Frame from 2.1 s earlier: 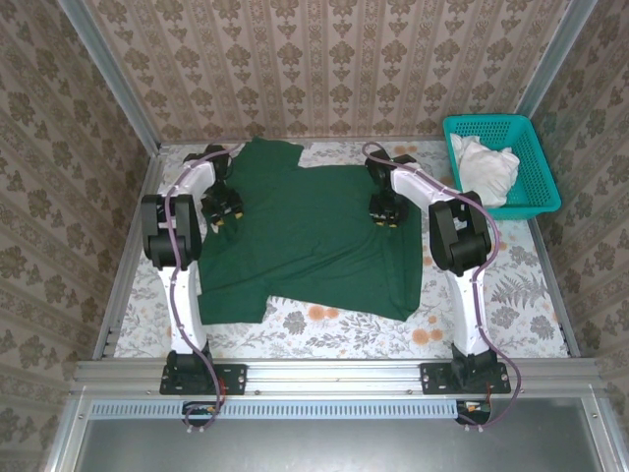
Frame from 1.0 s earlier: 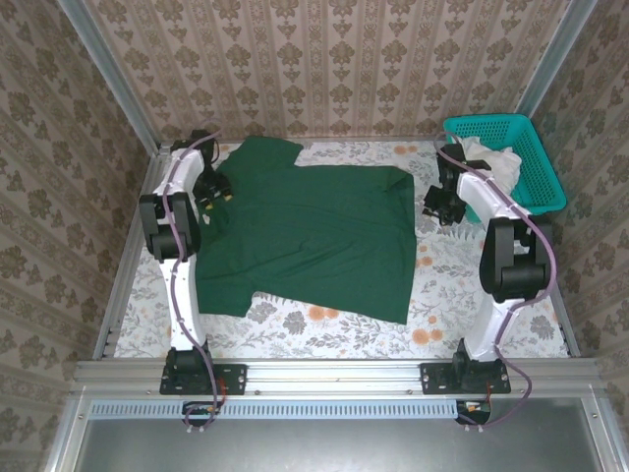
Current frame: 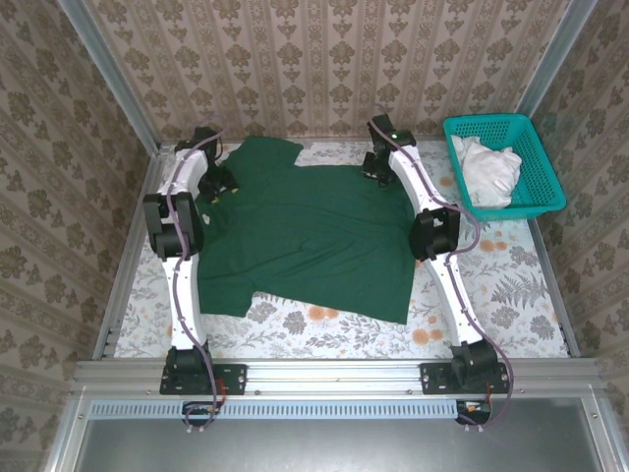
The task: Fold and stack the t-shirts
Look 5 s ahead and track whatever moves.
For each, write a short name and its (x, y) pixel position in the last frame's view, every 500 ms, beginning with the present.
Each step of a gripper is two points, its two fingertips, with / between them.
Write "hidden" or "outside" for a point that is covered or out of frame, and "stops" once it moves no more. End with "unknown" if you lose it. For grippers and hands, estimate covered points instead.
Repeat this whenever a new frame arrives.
dark green t-shirt: (301, 232) (296, 231) (291, 230) (291, 230) (291, 230) (293, 227) (297, 221) stops
robot's left gripper: (218, 200)/(232, 193) (199, 199)/(212, 191) (194, 190)/(215, 175) (207, 224)/(232, 213) (230, 244)/(250, 237) (235, 245)/(253, 238) (244, 221)/(267, 208) (199, 260)/(218, 245) (188, 294)/(199, 278) (192, 292)/(199, 282) (194, 291)/(195, 289)
robot's right gripper: (372, 177)/(378, 179) (409, 176)/(416, 177) (390, 158)/(404, 160) (412, 148)/(434, 153) (396, 230)/(412, 234) (375, 239)/(386, 243) (382, 201)/(399, 209) (415, 230)/(432, 241) (417, 269)/(431, 280) stops

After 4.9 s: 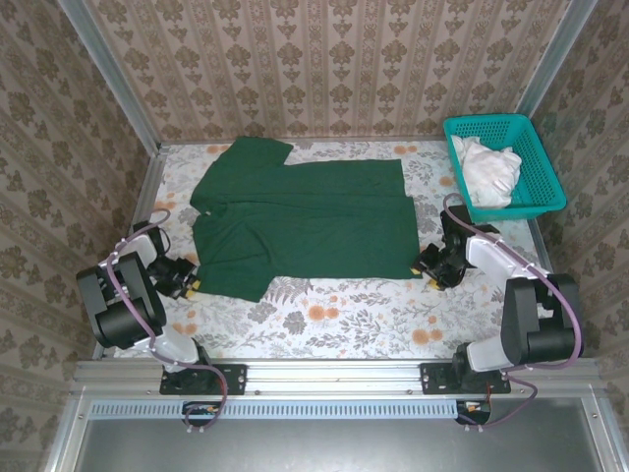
dark green t-shirt: (298, 219) (298, 219) (298, 219) (298, 219) (299, 225) (305, 236) (308, 238) (309, 236) (309, 222) stops
robot's left gripper: (193, 292)/(196, 288) (195, 289)/(195, 289) (198, 284)/(198, 284) (199, 282)/(199, 282) (211, 306)/(211, 306) (209, 329)/(209, 329) (205, 331)/(205, 331) (212, 315)/(212, 315) (211, 235)/(211, 235) (222, 209)/(222, 209) (203, 205)/(215, 197)
robot's right gripper: (416, 272)/(429, 282) (417, 269)/(427, 277) (419, 271)/(422, 274) (420, 271)/(420, 272) (427, 274)/(427, 274) (437, 298)/(438, 299) (439, 300)/(440, 301) (437, 291)/(438, 292) (430, 245)/(430, 245) (431, 241)/(432, 241) (426, 227)/(438, 235)

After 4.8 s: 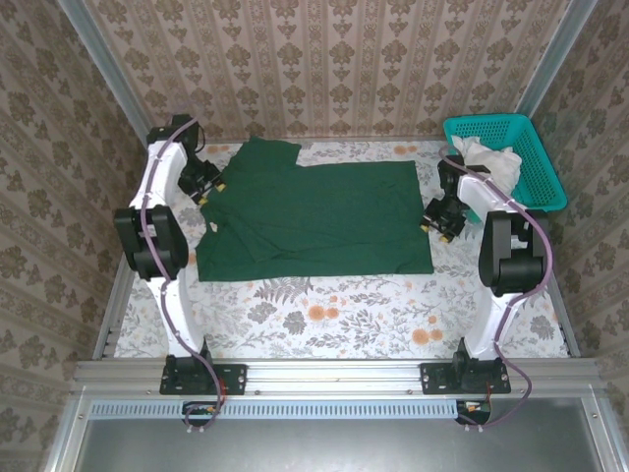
dark green t-shirt: (311, 217) (311, 217) (313, 221) (317, 229) (323, 239) stops
robot's left gripper: (207, 200)/(219, 191) (245, 245)/(248, 244) (220, 276)/(226, 272) (216, 294)/(222, 290) (202, 291)/(213, 283) (221, 275)/(226, 272) (219, 284)/(223, 280) stops
robot's right gripper: (428, 231)/(441, 238) (386, 250)/(393, 253) (396, 263)/(405, 268) (404, 284)/(413, 290) (403, 271)/(419, 282) (290, 263)/(302, 261) (256, 281)/(267, 277) (262, 286)/(271, 282) (267, 282)/(268, 281) (274, 268)/(274, 268) (278, 241)/(278, 241)

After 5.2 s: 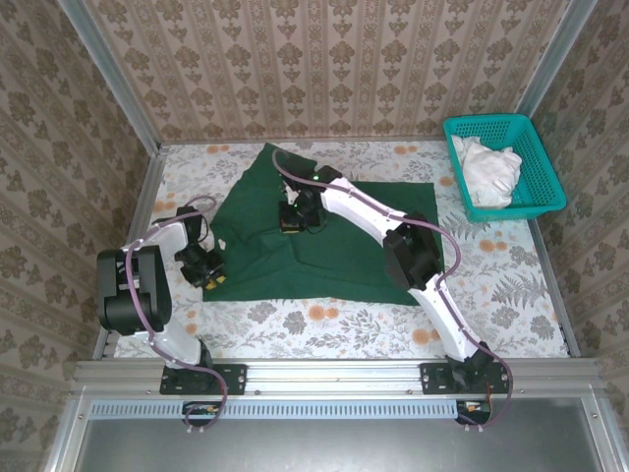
dark green t-shirt: (323, 237) (319, 239) (316, 240) (316, 240) (316, 244) (319, 247) (318, 251) (317, 254) (315, 262) stops
robot's left gripper: (214, 285)/(219, 282) (206, 286)/(211, 283) (201, 258)/(217, 249) (222, 292)/(236, 286) (208, 300)/(222, 295) (205, 289)/(217, 283) (254, 274)/(254, 274) (246, 295)/(248, 294) (233, 317)/(236, 316) (231, 239)/(246, 233) (236, 169)/(252, 160)
robot's right gripper: (286, 230)/(286, 230) (299, 243)/(311, 244) (358, 249)/(373, 254) (401, 291)/(414, 299) (409, 298)/(423, 308) (412, 297)/(429, 308) (360, 293)/(373, 296) (361, 309)/(374, 312) (356, 327)/(370, 329) (353, 276)/(373, 281) (395, 232)/(415, 241)

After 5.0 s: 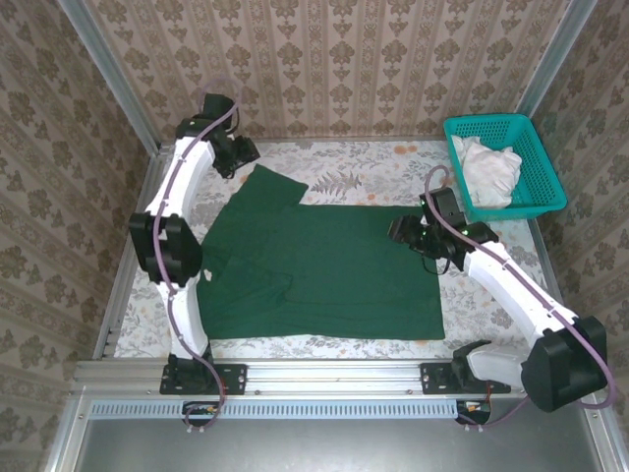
robot's left gripper: (235, 170)/(252, 160) (248, 164)/(261, 157) (252, 166)/(266, 161) (254, 166)/(263, 163) (259, 166)/(263, 165) (261, 166)/(261, 166) (260, 161)/(260, 161) (262, 158)/(262, 158) stops
robot's right gripper: (394, 232)/(415, 241) (406, 204)/(424, 212) (405, 192)/(421, 200) (406, 191)/(421, 199) (408, 190)/(423, 199) (409, 192)/(423, 200) (419, 198)/(430, 204) (422, 198)/(432, 204) (424, 207)/(434, 214) (425, 206)/(430, 209) (424, 206)/(425, 206)

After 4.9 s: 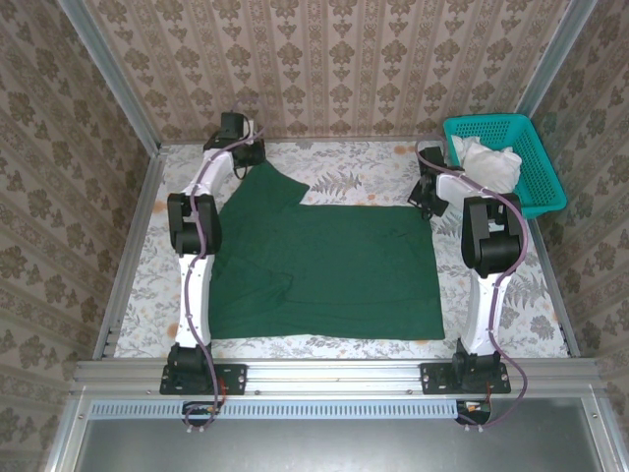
dark green t-shirt: (313, 265) (313, 265) (312, 270) (313, 281) (313, 284) (313, 285) (313, 285) (319, 280) (323, 276) stops
robot's left gripper: (261, 156)/(261, 156) (255, 152)/(255, 152) (249, 181)/(249, 181) (233, 223)/(233, 223) (220, 250)/(220, 250) (188, 243)/(205, 233) (219, 228)/(226, 224) (210, 222)/(216, 219) (201, 200)/(218, 191) (222, 265)/(244, 245) (237, 248)/(260, 231)
robot's right gripper: (425, 207)/(426, 207) (427, 202)/(427, 202) (431, 224)/(432, 224) (430, 237)/(430, 237) (430, 245)/(430, 245) (436, 237)/(448, 243) (401, 239)/(407, 241) (407, 234)/(414, 238) (399, 221)/(413, 228) (364, 241)/(382, 243) (367, 260)/(387, 260)

